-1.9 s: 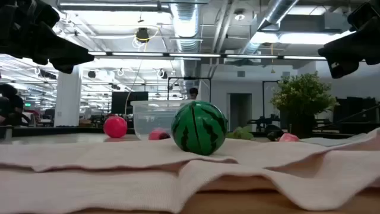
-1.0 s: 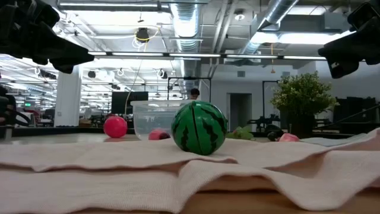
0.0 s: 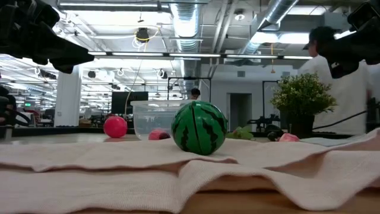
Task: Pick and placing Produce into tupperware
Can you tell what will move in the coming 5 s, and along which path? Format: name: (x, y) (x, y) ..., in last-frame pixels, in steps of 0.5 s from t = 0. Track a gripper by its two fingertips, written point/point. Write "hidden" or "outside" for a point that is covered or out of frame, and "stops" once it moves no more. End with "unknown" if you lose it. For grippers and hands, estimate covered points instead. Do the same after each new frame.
robot's left gripper: (94, 60)/(88, 56) (94, 60)/(88, 56) (94, 60)/(88, 56) (94, 60)/(88, 56) (94, 60)/(88, 56) (94, 60)/(88, 56) (94, 58)/(89, 54) (98, 56)/(96, 47) (99, 57)/(99, 49) stops
robot's right gripper: (325, 49)/(319, 54) (325, 49)/(319, 54) (325, 49)/(319, 54) (325, 49)/(319, 54) (325, 49)/(319, 54) (324, 48)/(319, 54) (317, 39)/(312, 46) (313, 40)/(309, 47) (303, 66)/(302, 72) (288, 101)/(290, 102) (288, 120)/(290, 120)

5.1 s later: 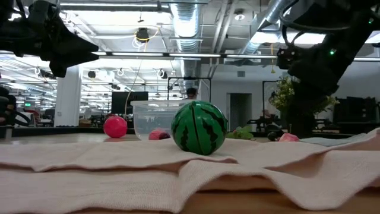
dark red toy berry: hidden hidden (281, 139) (245, 121) (209, 104) hidden hidden hidden hidden hidden hidden
robot's right gripper: (289, 122)/(291, 122) (290, 128)/(292, 127) (288, 128)/(288, 128) (260, 106)/(260, 106) (216, 80)/(216, 80) (183, 85)/(185, 85) (191, 71)/(196, 73) (224, 56)/(224, 61) (251, 77)/(251, 82) (283, 119)/(284, 119) (286, 131)/(289, 128)

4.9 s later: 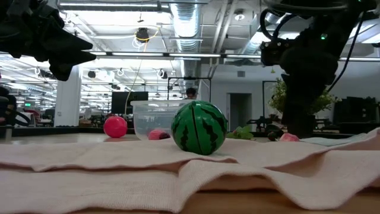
pink toy fruit: (289, 140) (289, 140) (284, 140) (247, 113) (210, 87) (194, 89) (187, 95) hidden hidden hidden hidden
robot's right gripper: (285, 125)/(288, 124) (290, 152)/(292, 146) (285, 149)/(286, 147) (254, 132)/(255, 130) (204, 89)/(207, 89) (192, 97)/(195, 98) (187, 80)/(195, 84) (228, 80)/(232, 87) (240, 85)/(244, 93) (248, 113)/(253, 117) (244, 125)/(248, 128)

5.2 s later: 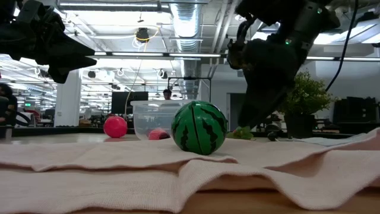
red toy produce with green leaves: (239, 135) (238, 135) (238, 135) (230, 121) (200, 90) (196, 94) hidden hidden hidden hidden hidden
robot's right gripper: (243, 126)/(248, 130) (249, 133)/(250, 134) (249, 133)/(249, 133) (233, 111)/(233, 111) (208, 83)/(208, 83) (197, 76)/(198, 77) (189, 69)/(191, 72) (202, 66)/(206, 77) (206, 99)/(211, 105) (208, 132)/(213, 133) (205, 130)/(210, 132)

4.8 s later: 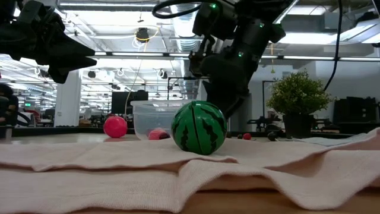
red toy radish: hidden hidden hidden hidden (216, 102) (204, 82) (182, 107) (167, 129) (170, 129) stops
robot's right gripper: (205, 130)/(210, 132) (212, 133)/(212, 133) (211, 128)/(211, 128) (213, 115)/(213, 115) (222, 97)/(222, 97) (216, 69)/(216, 69) (197, 60)/(199, 62) (213, 39)/(216, 44) (261, 26)/(266, 27) (289, 53)/(295, 54) (293, 82)/(301, 83)

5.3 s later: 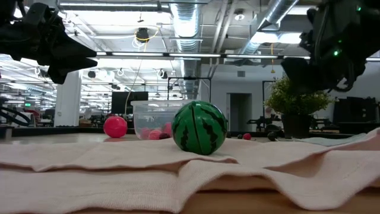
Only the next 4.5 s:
robot's left gripper: (97, 66)/(96, 58) (97, 66)/(96, 59) (97, 66)/(96, 59) (97, 66)/(96, 58) (97, 66)/(96, 59) (97, 66)/(96, 59) (97, 66)/(96, 59) (97, 66)/(96, 59) (97, 67)/(96, 61) (98, 78)/(99, 73)
robot's right gripper: (287, 96)/(295, 95) (274, 116)/(280, 115) (272, 123)/(276, 124) (275, 126)/(279, 127) (273, 125)/(277, 126) (273, 125)/(277, 126) (272, 125)/(277, 126) (274, 116)/(275, 115) (269, 123)/(264, 121) (275, 126)/(269, 124)

